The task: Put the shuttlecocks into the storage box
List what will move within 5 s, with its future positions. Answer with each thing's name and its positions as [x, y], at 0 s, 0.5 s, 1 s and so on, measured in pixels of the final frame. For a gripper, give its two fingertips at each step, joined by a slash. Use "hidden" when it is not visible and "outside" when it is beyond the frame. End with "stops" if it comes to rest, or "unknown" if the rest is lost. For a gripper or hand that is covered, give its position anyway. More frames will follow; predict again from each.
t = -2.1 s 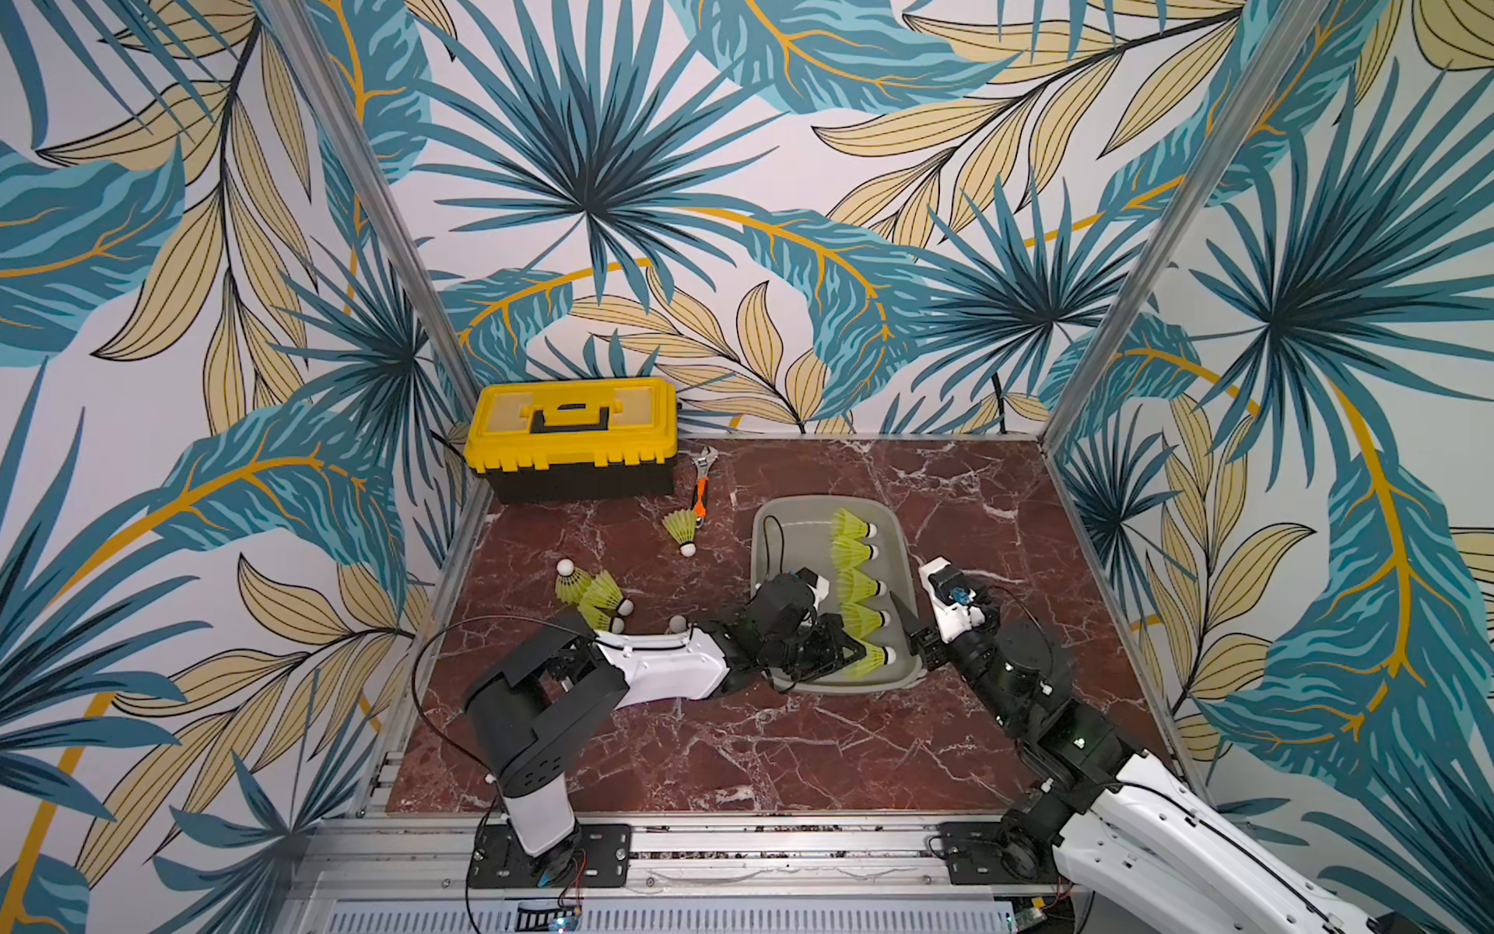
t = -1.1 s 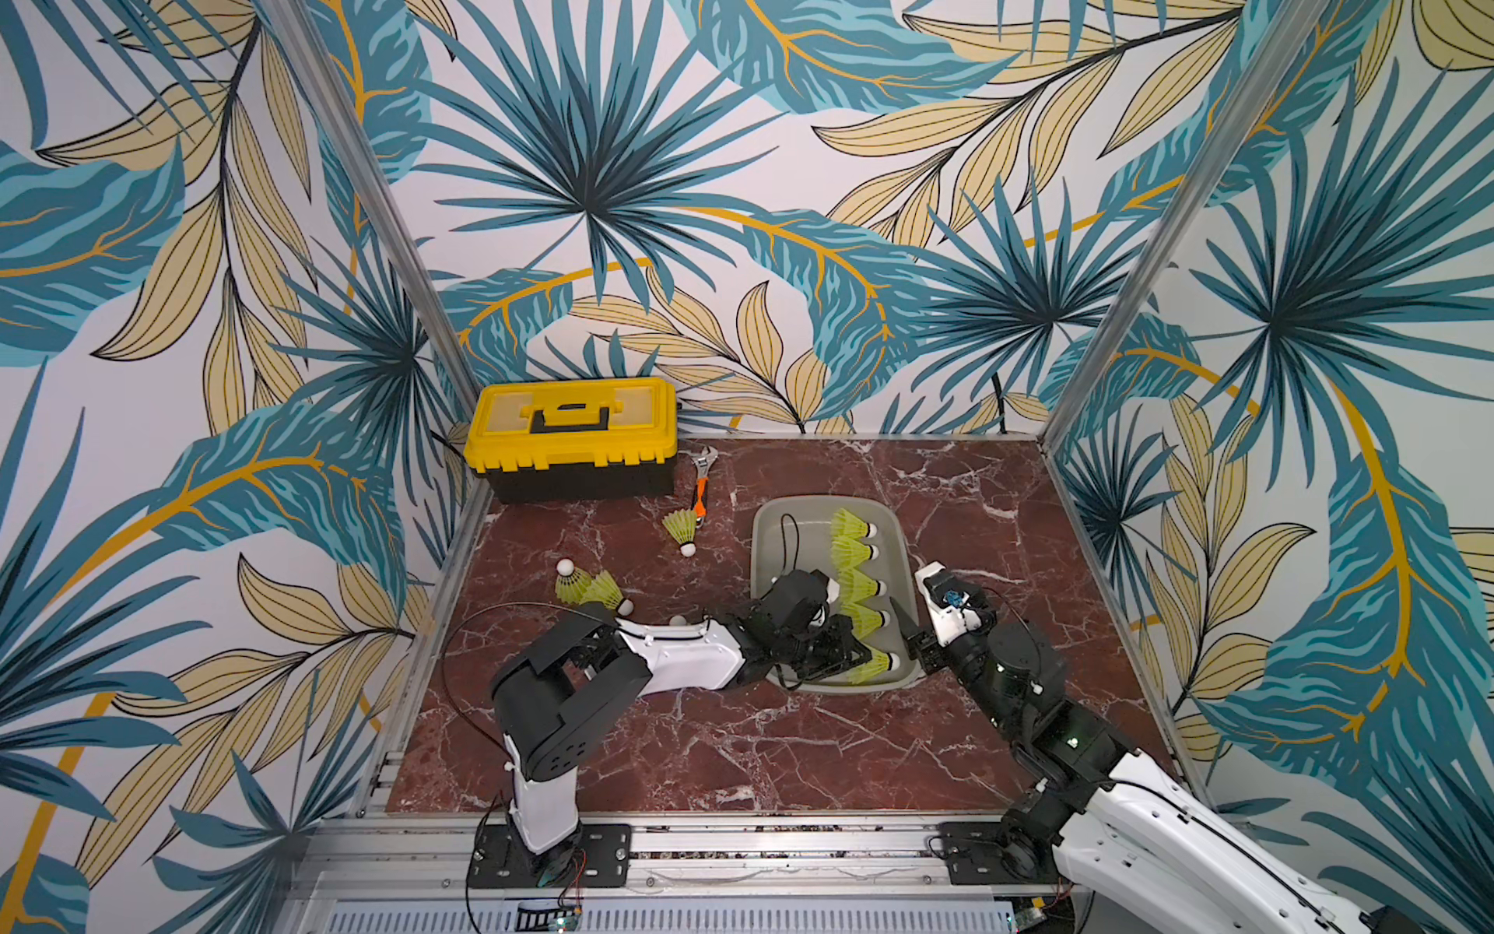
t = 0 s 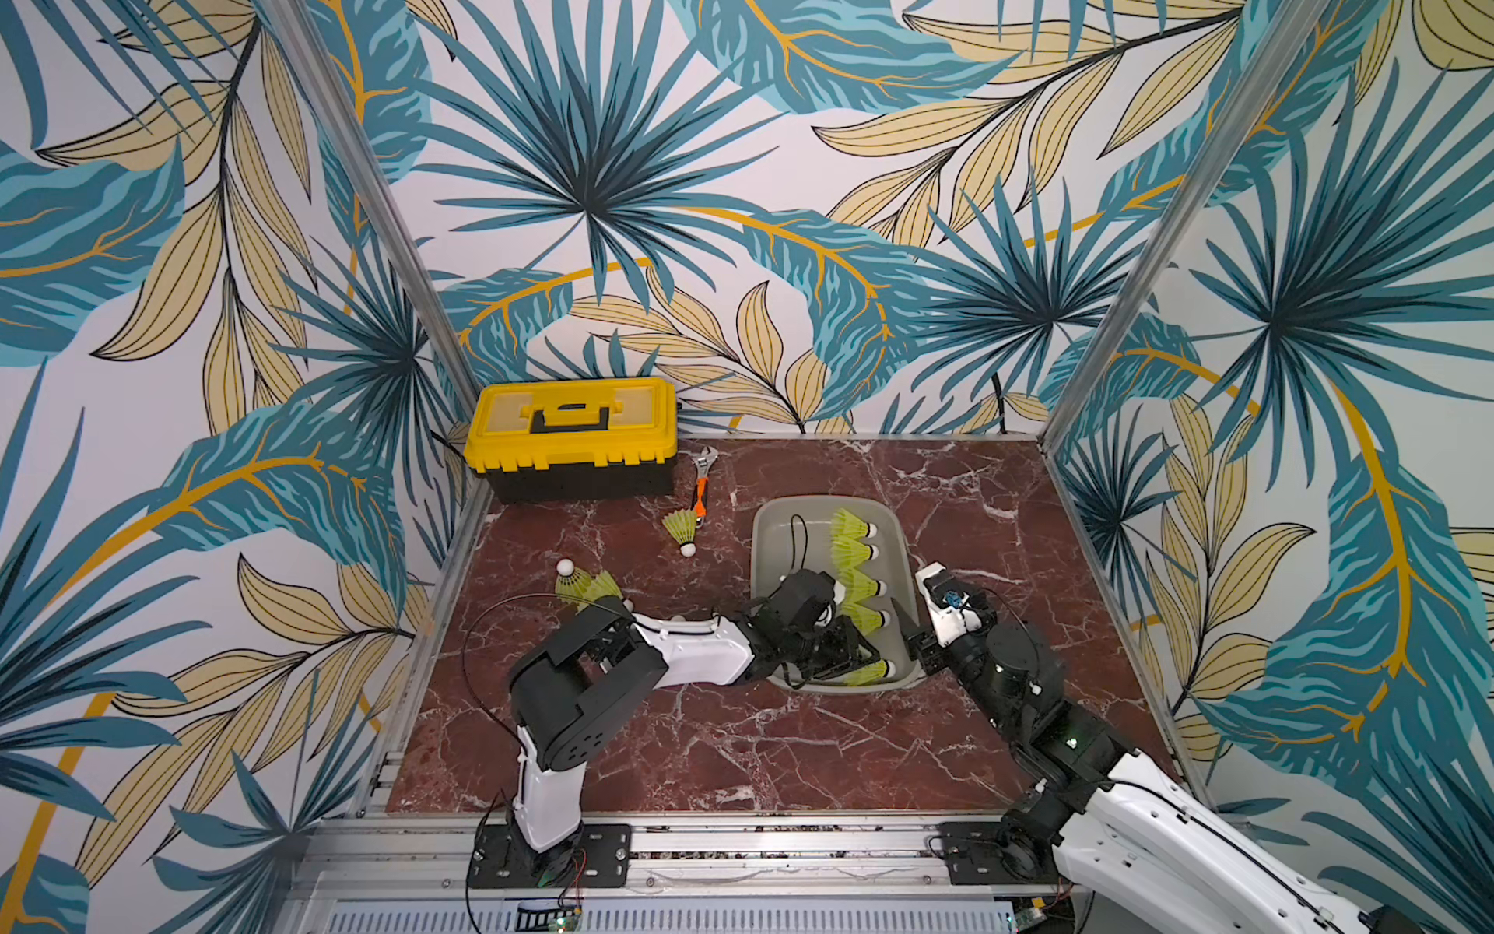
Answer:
robot's left gripper: [869, 662]/[879, 659] [852, 668]/[875, 660] [824, 635]/[852, 631] [730, 587]/[767, 579] [657, 615]/[707, 604] [658, 629]/[695, 624] [668, 630]/[681, 629] [636, 636]/[650, 635] [638, 629]/[652, 630] [669, 622]/[694, 629] [683, 601]/[731, 603]

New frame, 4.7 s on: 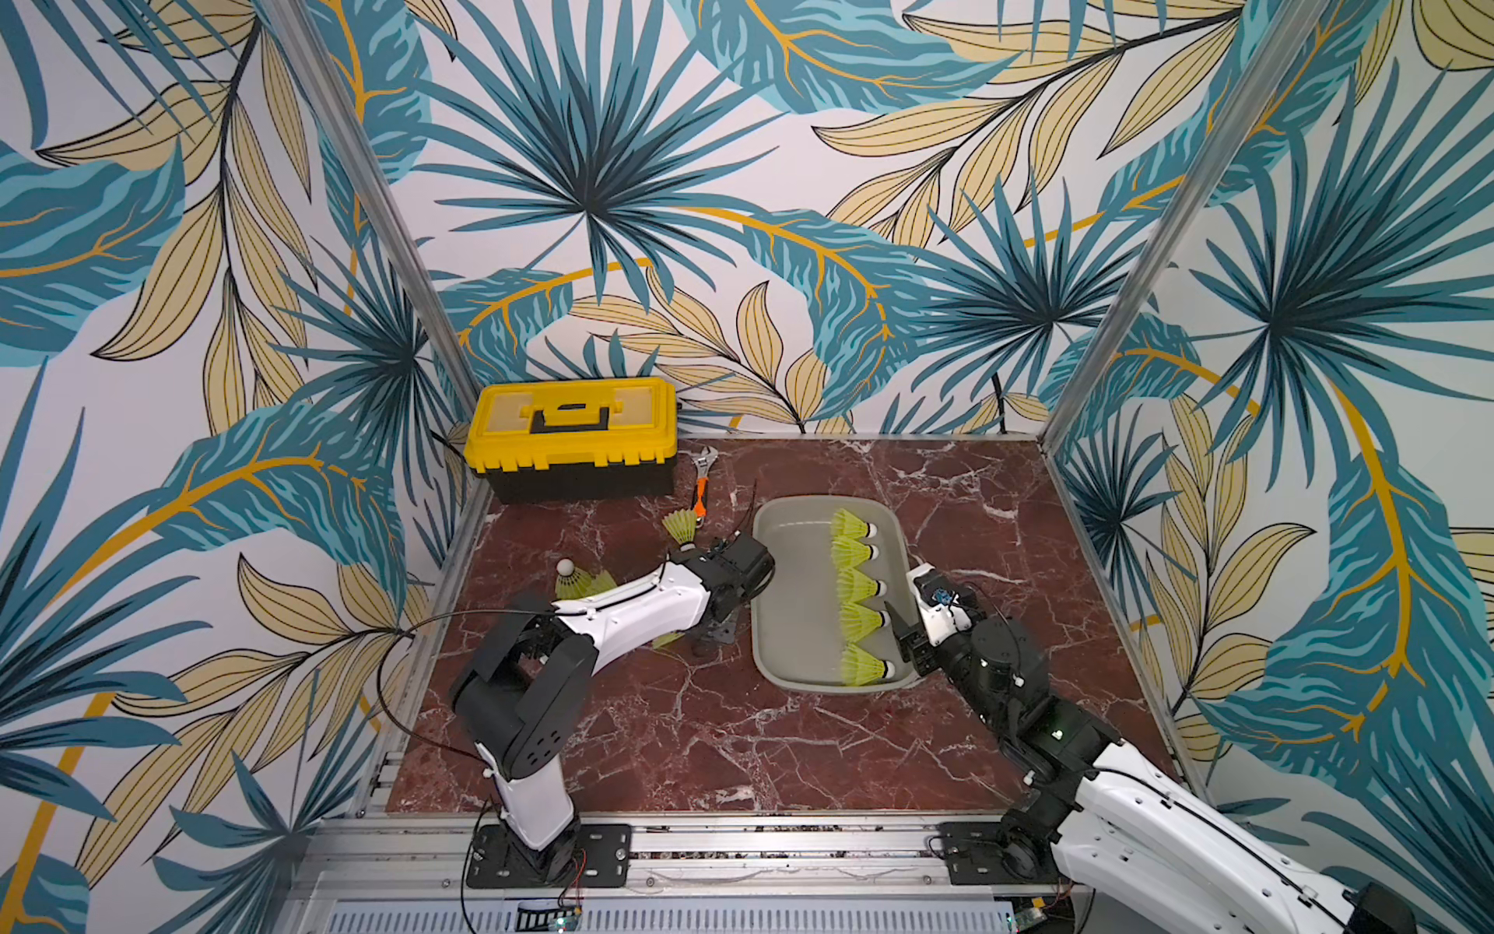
yellow shuttlecock: [668, 630] [672, 630] [670, 630] [675, 630] [721, 597] [764, 596] [778, 600] [782, 600] [786, 604] [781, 609] [788, 587]
robot's left gripper: [678, 618]/[717, 628] [655, 602]/[703, 593] [649, 623]/[676, 610] [669, 620]/[670, 619] [712, 588]/[712, 588] [766, 584]/[766, 584] [776, 589]/[776, 589] [777, 592]/[778, 592] [765, 606]/[778, 604] [774, 613]/[775, 613] [784, 589]/[784, 589]
robot's right gripper: [887, 603]/[929, 580] [887, 603]/[929, 580] [886, 603]/[928, 580] [886, 604]/[928, 580] [851, 617]/[885, 586] [809, 626]/[830, 591] [792, 623]/[807, 590] [790, 613]/[796, 597] [793, 619]/[798, 604] [792, 623]/[798, 607] [812, 615]/[834, 583]

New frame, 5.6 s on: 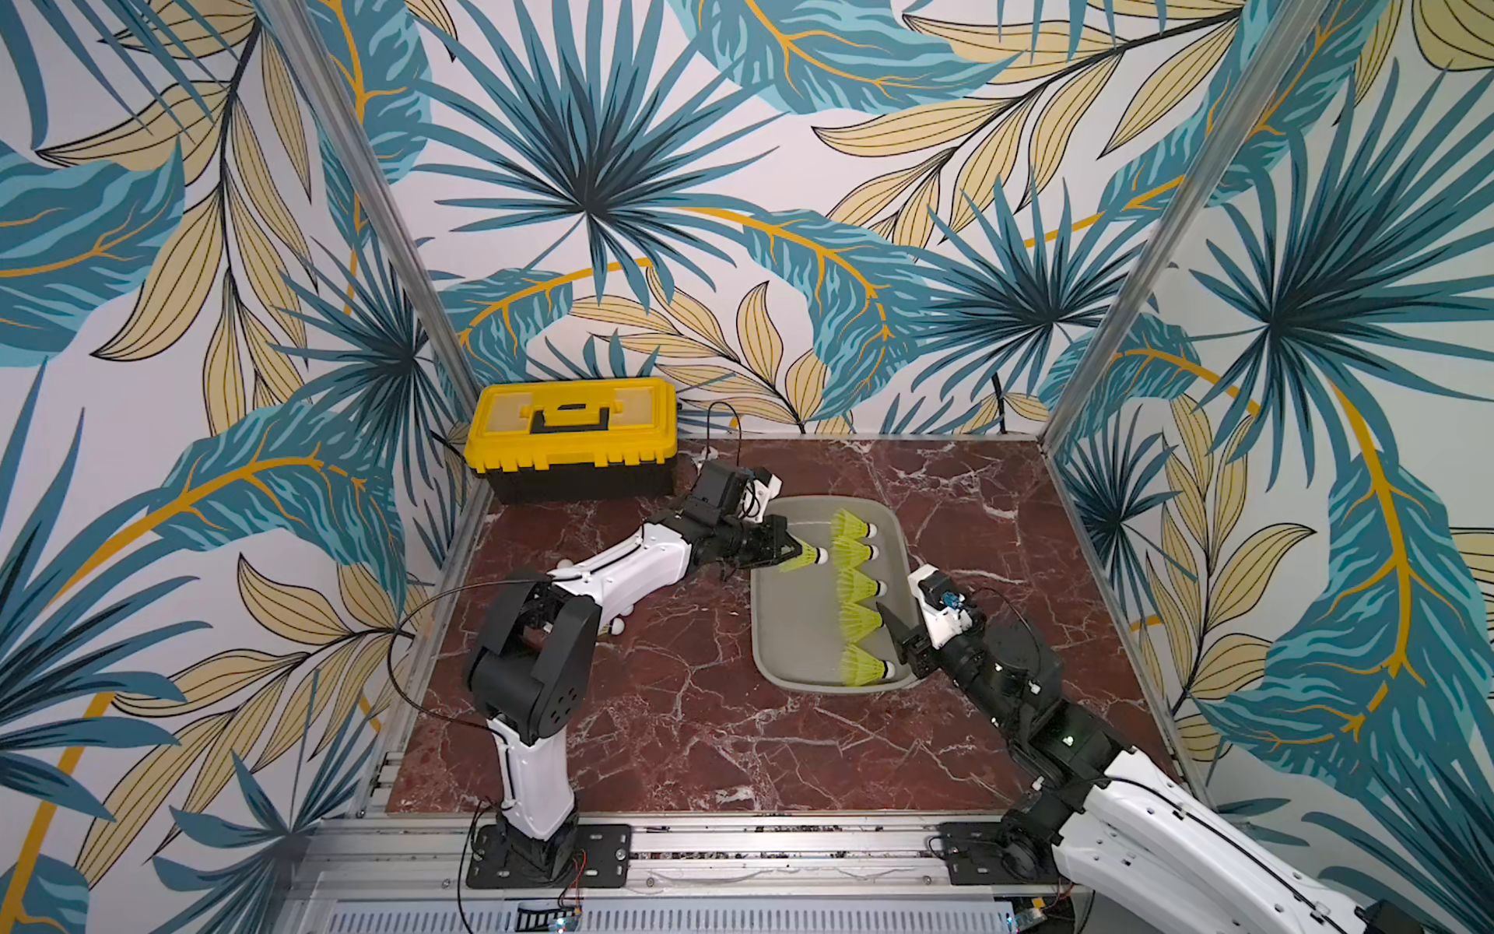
robot's left gripper: [800, 549]/[800, 549] [795, 533]/[795, 533] [792, 540]/[792, 540] [792, 534]/[792, 534] [785, 532]/[789, 532] [782, 528]/[795, 528] [780, 523]/[794, 523] [772, 504]/[788, 504] [731, 503]/[752, 503] [691, 518]/[714, 515] [667, 514]/[698, 515]

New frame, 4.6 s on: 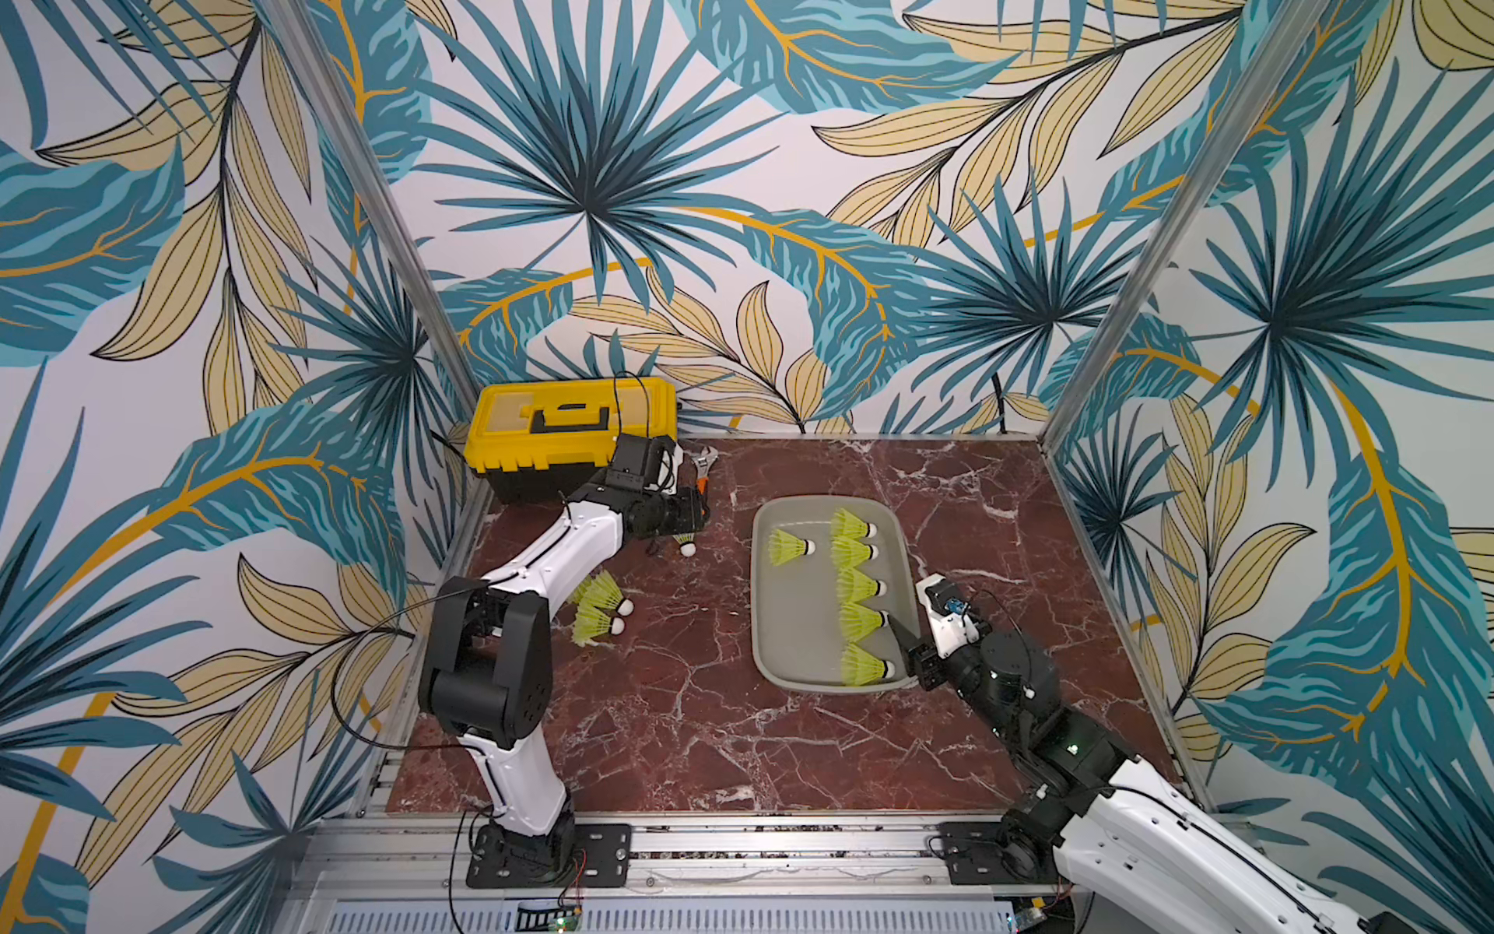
yellow shuttlecock: [682, 530] [682, 534] [683, 538] [687, 543] [703, 550] [719, 558] [737, 558] [749, 561] [754, 569] [757, 574] [760, 580]
robot's left gripper: [682, 516]/[708, 513] [668, 512]/[699, 513] [673, 506]/[703, 510] [672, 533]/[690, 535] [681, 551]/[681, 551] [706, 544]/[706, 544] [736, 532]/[736, 532] [747, 540]/[747, 540] [751, 544]/[751, 544] [748, 554]/[757, 546] [747, 567]/[764, 564]
robot's right gripper: [889, 617]/[928, 596] [887, 618]/[926, 597] [887, 619]/[925, 598] [885, 621]/[923, 600] [879, 624]/[917, 602] [834, 625]/[862, 598] [778, 606]/[798, 577] [761, 591]/[777, 565] [759, 587]/[770, 569] [762, 587]/[768, 575] [772, 597]/[778, 584]

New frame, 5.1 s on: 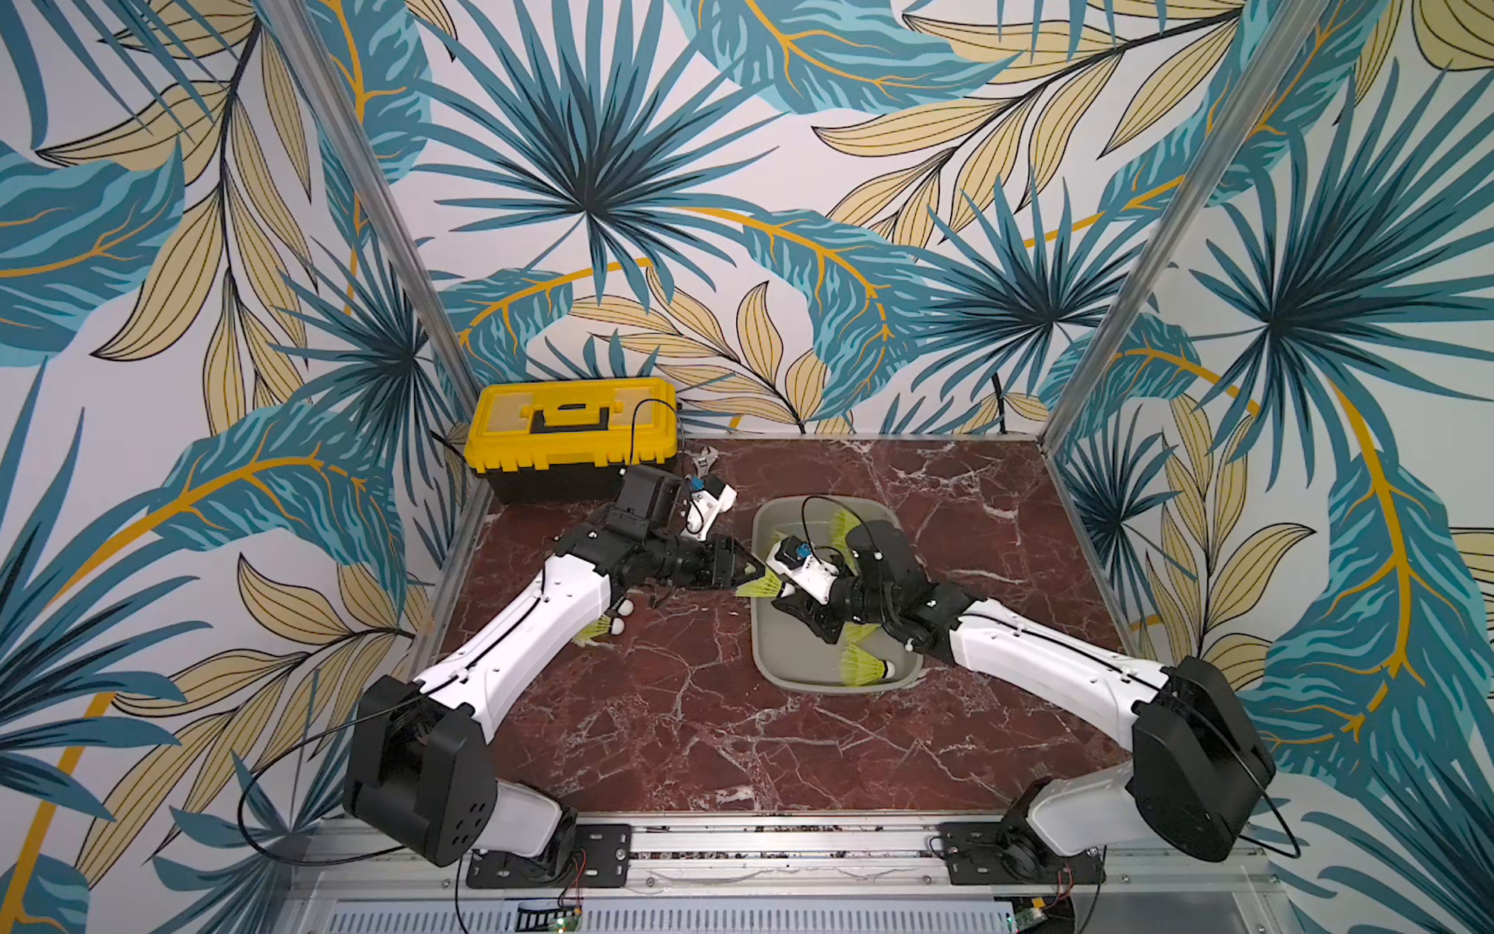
yellow shuttlecock: [761, 581] [763, 582] [771, 568] [787, 562] [800, 590] [799, 588] [794, 578] [791, 567] stops
robot's left gripper: [747, 573]/[763, 571] [756, 583]/[758, 583] [768, 559]/[768, 559] [794, 553]/[794, 553] [810, 587]/[810, 587] [799, 576]/[799, 576] [796, 569]/[796, 569] [793, 562]/[794, 562] [789, 556]/[791, 555] stops
robot's right gripper: [773, 600]/[778, 587] [774, 604]/[779, 591] [783, 607]/[801, 573] [839, 610]/[870, 579] [863, 612]/[899, 584] [864, 617]/[900, 589] stops

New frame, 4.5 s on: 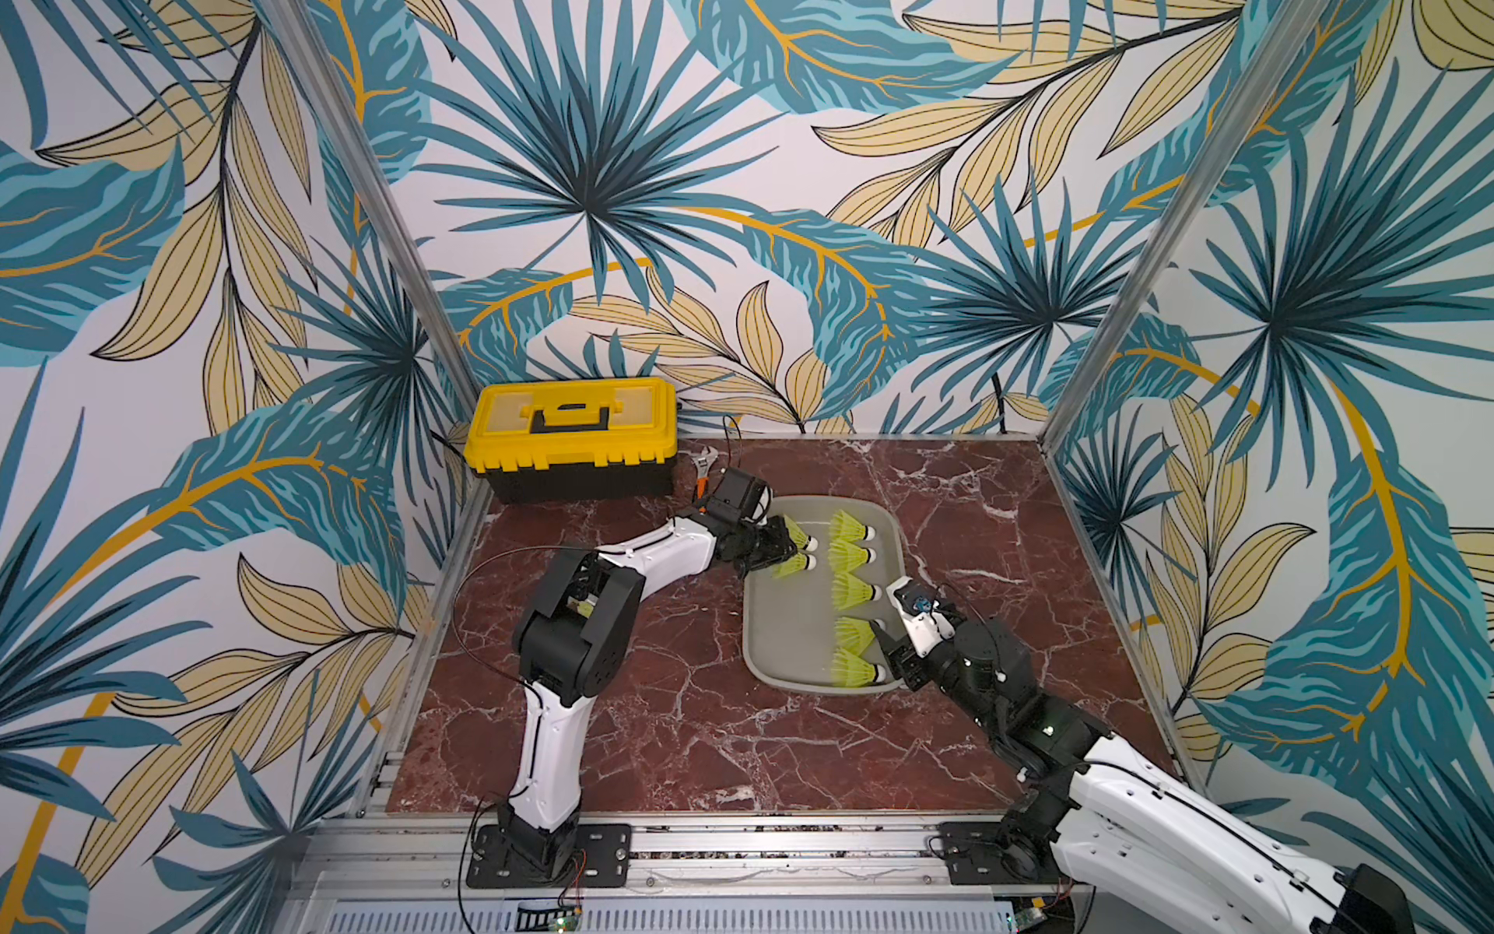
robot's left gripper: [787, 553]/[796, 550] [779, 557]/[790, 554] [775, 552]/[789, 548] [771, 529]/[787, 525] [681, 514]/[705, 506] [569, 585]/[610, 560] [561, 616]/[593, 591] [569, 621]/[597, 604] [569, 613]/[597, 598] [586, 617]/[599, 611] [603, 626]/[609, 623]

